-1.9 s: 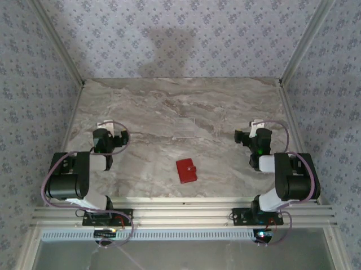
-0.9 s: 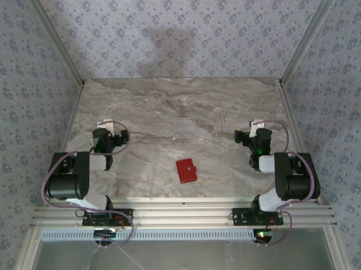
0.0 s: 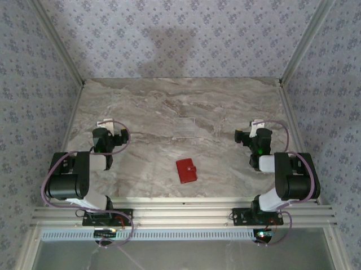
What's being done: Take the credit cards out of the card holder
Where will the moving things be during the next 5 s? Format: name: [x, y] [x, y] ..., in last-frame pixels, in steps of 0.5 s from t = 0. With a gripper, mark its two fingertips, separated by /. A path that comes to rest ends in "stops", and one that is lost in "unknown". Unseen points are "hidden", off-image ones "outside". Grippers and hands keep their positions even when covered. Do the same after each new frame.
robot's left gripper: [104, 130]/[123, 129] [101, 130]/[121, 128] [117, 124]/[137, 121] [156, 155]/[173, 151] [166, 172]/[178, 167] [168, 172]/[175, 169] [170, 169]/[177, 167] [173, 160]/[179, 158] [168, 152]/[174, 150] [160, 151]/[165, 149] [160, 151]/[165, 149]
robot's right gripper: [240, 130]/[259, 131] [241, 125]/[260, 126] [231, 119]/[249, 121] [205, 155]/[218, 152] [194, 171]/[203, 170] [189, 173]/[195, 172] [186, 172]/[192, 172] [185, 169]/[192, 169] [187, 161]/[194, 156] [187, 166]/[188, 157] [187, 167]/[188, 159]

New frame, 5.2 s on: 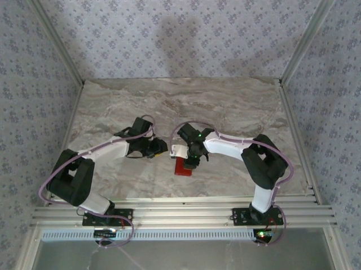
robot's left gripper: [162, 153]/[167, 150] [176, 157]/[179, 155] [179, 158]/[181, 157] [180, 158]/[181, 157] [180, 158]/[180, 158] [179, 158]/[180, 158] [179, 159]/[180, 158] [177, 159]/[178, 158] [177, 155]/[178, 155] stops

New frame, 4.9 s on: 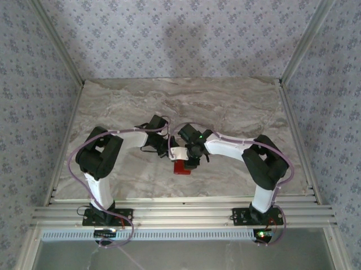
robot's left gripper: [179, 154]/[180, 153] [179, 154]/[180, 154] [178, 154]/[179, 154] [174, 155]/[176, 154] [164, 150]/[168, 149] [160, 157]/[164, 155] [162, 157]/[166, 155] [171, 157]/[182, 154] [171, 159]/[185, 155] stops
robot's right gripper: [186, 166]/[185, 158] [186, 162]/[186, 162] [189, 158]/[189, 157] [191, 153]/[197, 146] [189, 152]/[200, 149] [186, 156]/[194, 154] [194, 156]/[195, 156] [194, 156]/[195, 156] [191, 153]/[191, 153] stops

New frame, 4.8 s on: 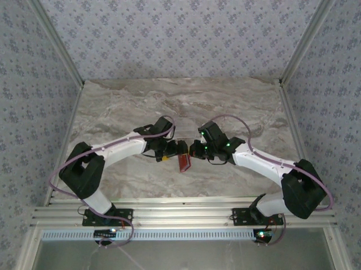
robot's left gripper: [169, 158]/[185, 153] [170, 158]/[181, 155] [168, 156]/[181, 152] [170, 158]/[184, 154] [170, 157]/[174, 156] [164, 160]/[168, 159] [165, 156]/[171, 154] [166, 158]/[171, 157] [166, 157]/[172, 157] [163, 155]/[170, 155] [167, 161]/[173, 160]
robot's right gripper: [190, 152]/[190, 152] [192, 154]/[192, 154] [193, 153]/[193, 153] [193, 153]/[193, 153] [196, 152]/[196, 152] [183, 147]/[183, 147] [191, 148]/[191, 148] [207, 156]/[207, 156] [204, 147]/[210, 148] [187, 148]/[192, 149] [193, 160]/[197, 161]

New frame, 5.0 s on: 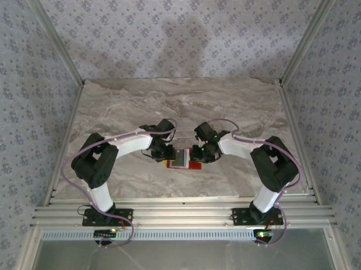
robot's right gripper: [193, 160]/[197, 161] [191, 156]/[195, 157] [186, 153]/[191, 154] [185, 155]/[189, 156] [184, 156]/[188, 156] [185, 155]/[188, 156] [186, 153]/[189, 154] [180, 152]/[184, 153] [181, 153]/[185, 154] stops

